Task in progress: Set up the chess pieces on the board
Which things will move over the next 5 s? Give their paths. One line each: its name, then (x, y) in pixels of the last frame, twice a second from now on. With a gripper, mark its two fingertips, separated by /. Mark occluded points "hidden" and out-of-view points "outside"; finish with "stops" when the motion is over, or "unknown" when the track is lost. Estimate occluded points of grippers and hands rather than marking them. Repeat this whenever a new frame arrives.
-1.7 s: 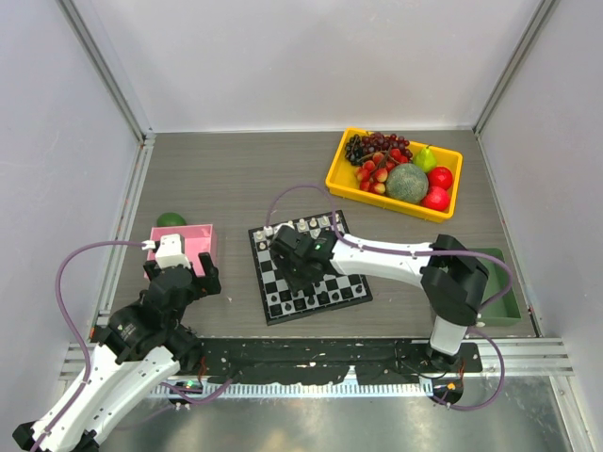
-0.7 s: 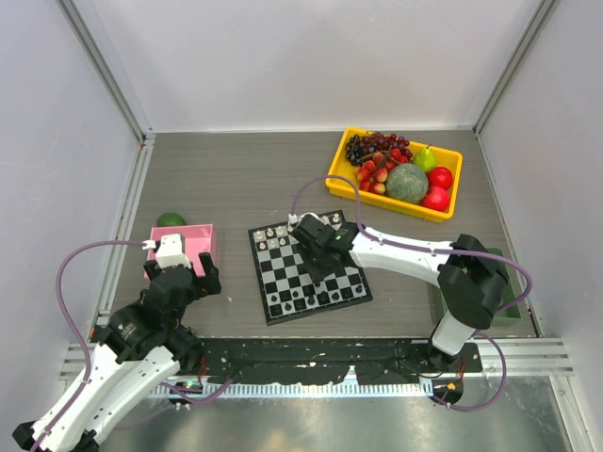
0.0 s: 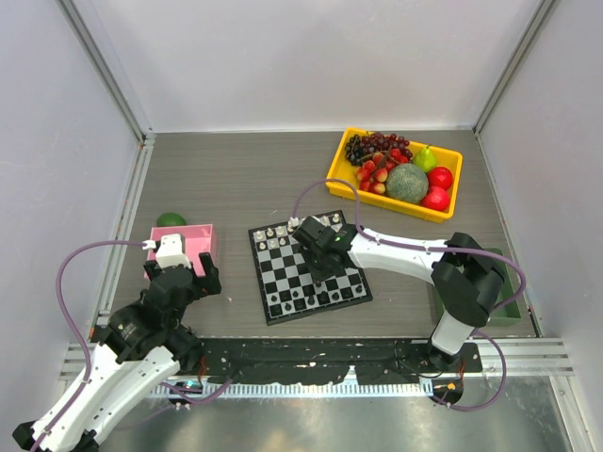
robot's left gripper: (181, 273)/(216, 268) (181, 273)/(216, 268) (181, 273)/(216, 268) (181, 273)/(216, 268) (179, 271)/(215, 267) (186, 244)/(224, 242) (172, 252)/(211, 252) (163, 265)/(202, 262) (155, 267)/(194, 261) stops
robot's right gripper: (315, 279)/(318, 278) (317, 282)/(319, 281) (316, 283)/(319, 281) (308, 272)/(318, 267) (322, 232)/(354, 225) (339, 236)/(372, 229) (336, 249)/(367, 240) (331, 251)/(352, 244) (326, 254)/(335, 251) (321, 255)/(330, 252) (319, 256)/(327, 253)

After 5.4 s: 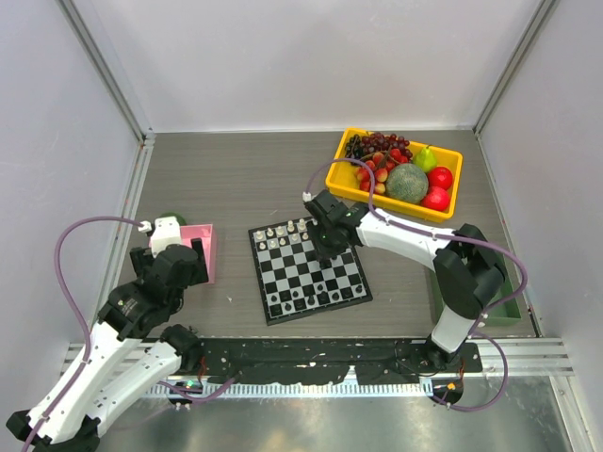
black pawn: (322, 263) (322, 263) (322, 263) (322, 263) (324, 264) (330, 274) (332, 278) (332, 280) stops
robot's right gripper: (318, 259)/(325, 256) (317, 261)/(324, 258) (318, 261)/(324, 259) (320, 262)/(323, 260) (319, 261)/(321, 261) (331, 274)/(333, 273) (329, 276)/(331, 275) stops

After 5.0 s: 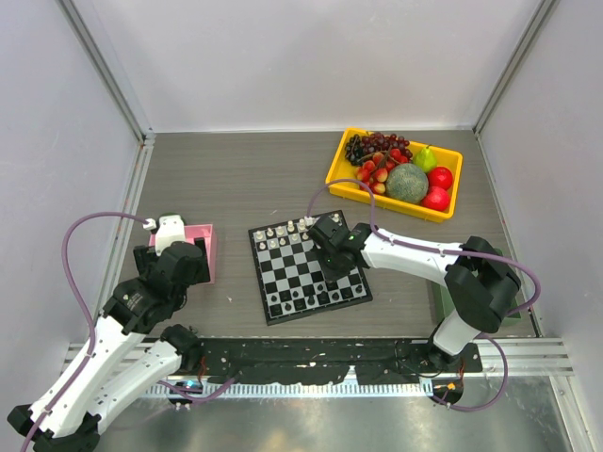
black pawn: hidden hidden hidden (328, 264) (328, 264) (328, 264) (335, 265) (342, 277) stops
robot's right gripper: (328, 280)/(330, 279) (327, 281)/(332, 279) (320, 270)/(331, 265) (323, 260)/(334, 256) (323, 261)/(330, 259) (325, 260)/(328, 259) (331, 261)/(333, 260) (341, 273)/(343, 272) stops

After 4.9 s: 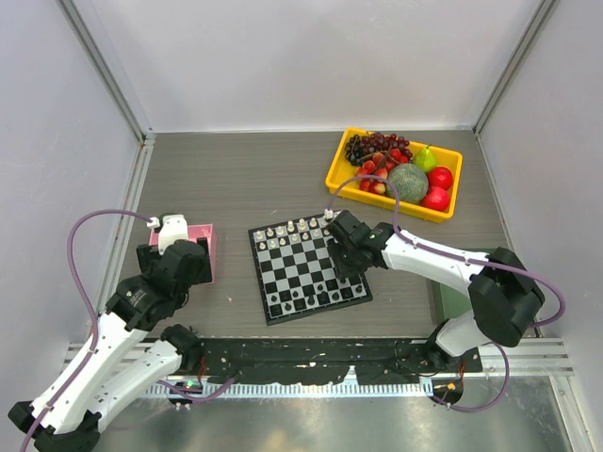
black pawn: hidden hidden hidden hidden hidden (334, 256) (334, 256) (334, 256) (338, 259) (344, 265) (350, 270)
robot's right gripper: (338, 275)/(346, 273) (340, 276)/(345, 274) (340, 277)/(342, 276) (338, 277)/(345, 275) (323, 253)/(340, 247) (319, 239)/(340, 232) (323, 237)/(338, 232) (330, 257)/(340, 254) (329, 257)/(336, 255) (331, 255)/(334, 254) (344, 259)/(347, 258)

